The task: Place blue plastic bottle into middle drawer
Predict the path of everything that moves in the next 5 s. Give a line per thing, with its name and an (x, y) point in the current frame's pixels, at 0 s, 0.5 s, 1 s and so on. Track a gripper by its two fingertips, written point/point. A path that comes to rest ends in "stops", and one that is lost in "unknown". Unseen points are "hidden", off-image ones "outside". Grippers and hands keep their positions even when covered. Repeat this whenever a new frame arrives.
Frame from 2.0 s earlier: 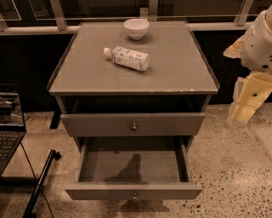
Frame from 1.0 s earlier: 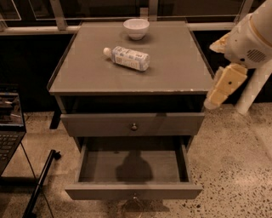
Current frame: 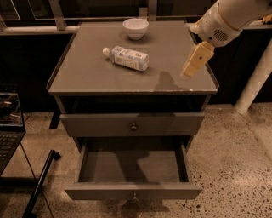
robot gripper with yellow fingers: (185, 77)/(191, 29) (182, 78)/(191, 32) (172, 75)/(183, 32) (163, 72)/(172, 31) (154, 70)/(161, 31) (149, 72)/(154, 35) (146, 75)/(150, 43) (142, 75)/(148, 45) (138, 73)/(144, 46) (135, 68)/(139, 47) (132, 64)/(135, 48)

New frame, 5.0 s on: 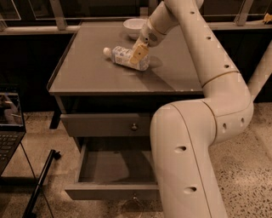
clear plastic bottle with blue label: (128, 58) (127, 58) (127, 58) (127, 58) (127, 57) (139, 43) (157, 18) (165, 21) (165, 20) (173, 42) (183, 69)
robot gripper with yellow fingers: (132, 64)/(135, 48) (133, 62)/(135, 49) (133, 61)/(135, 49) (133, 61)/(135, 48) (134, 59)/(135, 46) (147, 48)/(148, 34) (164, 26)/(167, 11) (169, 30)/(175, 14) (169, 30)/(175, 14) (177, 51)/(184, 35) (185, 79)/(193, 64)

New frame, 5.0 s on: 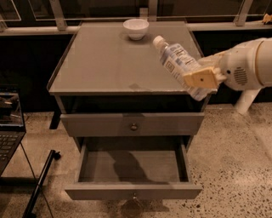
clear plastic bottle with blue label: (183, 69) (186, 83) (185, 91) (186, 114) (187, 136) (186, 149) (182, 158) (178, 160) (174, 163) (170, 162) (166, 157)
robot gripper with yellow fingers: (185, 79)/(193, 64) (187, 92)/(196, 78) (186, 100)/(196, 86) (187, 123)/(196, 111) (187, 143)/(196, 133) (186, 155)/(195, 146) (184, 163)/(192, 155) (180, 165)/(187, 156) (176, 166)/(183, 158) (172, 165)/(178, 157) (168, 158)/(173, 152)

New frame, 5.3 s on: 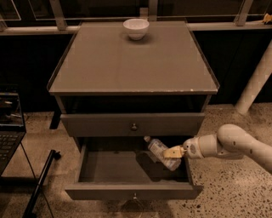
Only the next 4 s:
clear plastic bottle with blue label: (163, 154) (164, 156) (163, 155) (160, 156) (156, 159) (156, 159) (156, 160) (155, 163) (157, 171)
robot gripper with yellow fingers: (164, 154)/(170, 149) (164, 155)/(170, 150) (164, 156)/(169, 150) (160, 156)/(166, 150) (156, 158)/(161, 152) (155, 159)/(160, 152) (154, 159)/(160, 152) (152, 160)/(161, 151) (149, 161)/(164, 149)

